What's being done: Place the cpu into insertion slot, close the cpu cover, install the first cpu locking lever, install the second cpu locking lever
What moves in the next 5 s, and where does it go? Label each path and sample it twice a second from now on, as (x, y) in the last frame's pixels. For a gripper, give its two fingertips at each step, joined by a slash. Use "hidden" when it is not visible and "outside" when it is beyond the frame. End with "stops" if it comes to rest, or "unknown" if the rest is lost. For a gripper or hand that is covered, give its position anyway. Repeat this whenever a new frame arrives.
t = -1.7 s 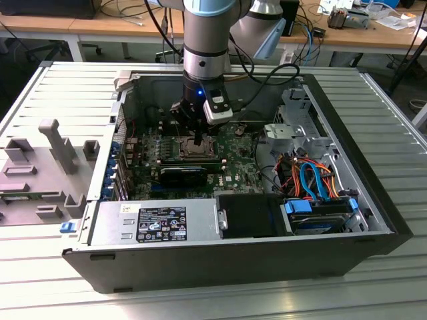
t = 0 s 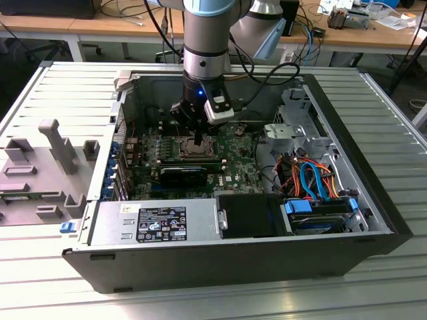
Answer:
gripper: (199, 143)/(199, 143) (199, 143)/(199, 143) (199, 143)/(199, 143) (199, 143)/(199, 143) (199, 142)/(199, 142) (199, 142)/(199, 142) (199, 142)/(199, 142) (198, 142)/(198, 142) (190, 142)/(190, 142) (184, 141)/(184, 141) (180, 136)/(179, 136)

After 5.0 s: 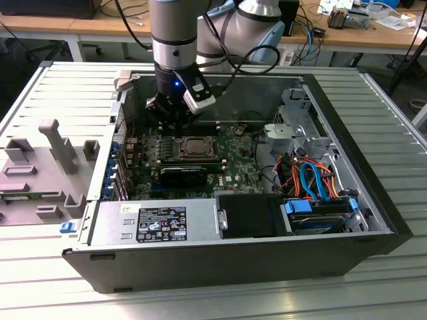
gripper: (180, 136)/(179, 136) (175, 135)/(175, 135) (171, 131)/(171, 131) (170, 129)/(170, 129) (169, 125)/(169, 125) (169, 122)/(169, 122) stops

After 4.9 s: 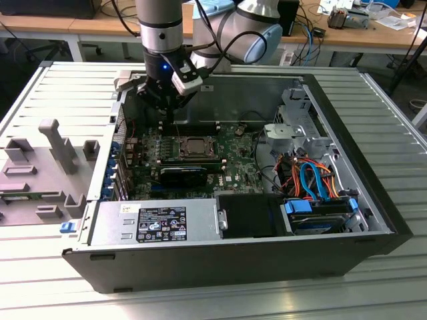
metal cpu locking lever: (177, 129) (178, 129) (178, 128) (179, 128) (180, 128) (184, 129) (188, 129) stops

